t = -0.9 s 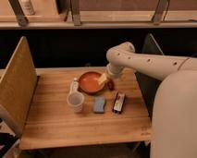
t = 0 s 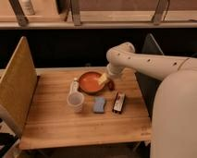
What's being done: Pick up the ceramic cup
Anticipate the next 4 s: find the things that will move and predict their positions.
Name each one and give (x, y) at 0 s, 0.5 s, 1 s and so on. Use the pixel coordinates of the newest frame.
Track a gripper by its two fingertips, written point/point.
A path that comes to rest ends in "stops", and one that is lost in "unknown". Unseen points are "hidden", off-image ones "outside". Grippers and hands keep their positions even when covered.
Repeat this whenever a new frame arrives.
white cup: (76, 102) (76, 102) (76, 102) (76, 102) (76, 102) (76, 102) (77, 100) (78, 98) (79, 95)
robot's right gripper: (100, 85)/(118, 80) (100, 85)/(118, 80) (94, 85)/(112, 77) (81, 92)/(97, 78) (73, 100)/(88, 85) (71, 101)/(85, 86) (73, 98)/(87, 85) (81, 97)/(89, 90) (83, 90)/(84, 90)

